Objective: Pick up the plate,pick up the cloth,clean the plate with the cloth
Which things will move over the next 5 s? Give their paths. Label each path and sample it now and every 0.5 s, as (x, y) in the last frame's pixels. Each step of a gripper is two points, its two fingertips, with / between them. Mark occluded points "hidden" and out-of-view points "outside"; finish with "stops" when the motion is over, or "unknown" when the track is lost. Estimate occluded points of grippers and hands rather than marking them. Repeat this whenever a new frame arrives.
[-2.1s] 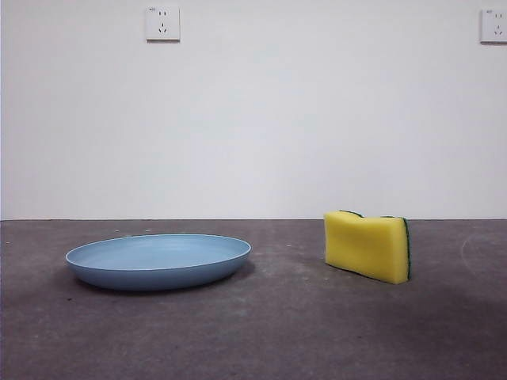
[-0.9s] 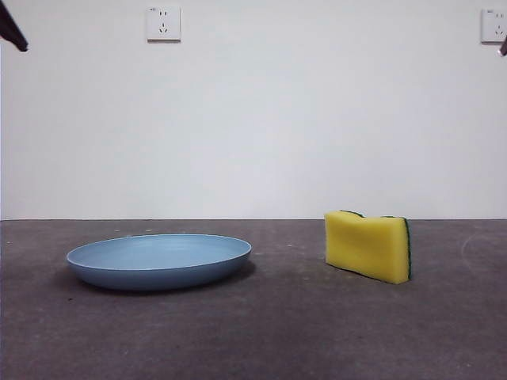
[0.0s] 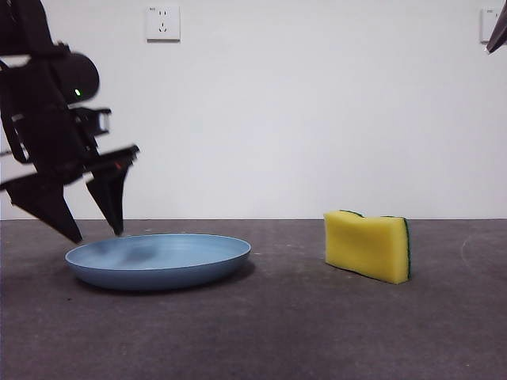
blue plate: (159, 262) (159, 262) (161, 240) (144, 96) (131, 63) (128, 67) (126, 69) (127, 82) (154, 126) (222, 141) (217, 156)
yellow and green sponge: (368, 247) (368, 247) (368, 247) (365, 248) (338, 264) (338, 264) (336, 264) (326, 223) (300, 97) (258, 131) (276, 183)
left gripper: (78, 242)/(120, 235) (76, 259)/(109, 261) (95, 219)/(103, 224) (76, 75)/(84, 79) (60, 43)/(69, 46) (57, 45)/(66, 49) (55, 48)/(64, 51) (58, 59)/(66, 62) (86, 99)/(94, 103) (149, 110)/(158, 115) (147, 112)/(155, 116)
right gripper: (486, 50)/(490, 53) (486, 50)/(489, 53) (471, 44)/(478, 47) (389, 181)/(458, 181) (335, 230)/(400, 233) (309, 233)/(367, 232) (316, 261)/(352, 252) (323, 218)/(335, 212) (303, 88)/(313, 84) (256, 124)/(266, 119) (268, 181)/(280, 171)

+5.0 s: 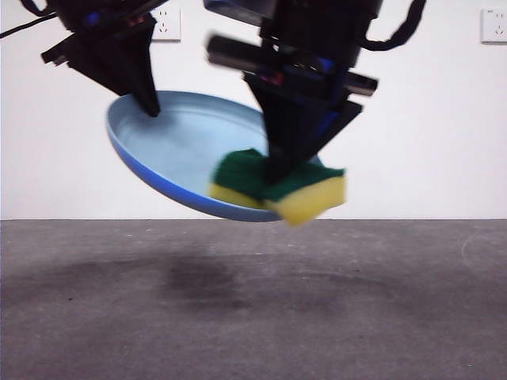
blue plate: (217, 156) (219, 150) (242, 141) (216, 145) (182, 202) (175, 263) stops
yellow and green sponge: (277, 185) (240, 134) (256, 167) (233, 109) (252, 25) hidden (348, 184) (360, 259) (368, 260) stops
left gripper: (147, 112)/(155, 116) (150, 111)/(159, 115) (168, 100)/(176, 104) (141, 114)/(150, 119) (118, 167)/(129, 170) (117, 149)/(150, 143) (100, 29)/(149, 17) (66, 7)/(104, 0) (59, 13)/(91, 7) (38, 30)/(57, 26) (1, 51)/(3, 47)
right gripper: (269, 183)/(281, 173) (240, 129)/(251, 123) (250, 166)/(262, 158) (232, 104)/(244, 100) (250, 20)/(264, 17) outside (345, 176)/(357, 171) (336, 245)/(374, 247) (329, 170)/(382, 178) (367, 80)/(385, 85) (420, 85)/(424, 90)

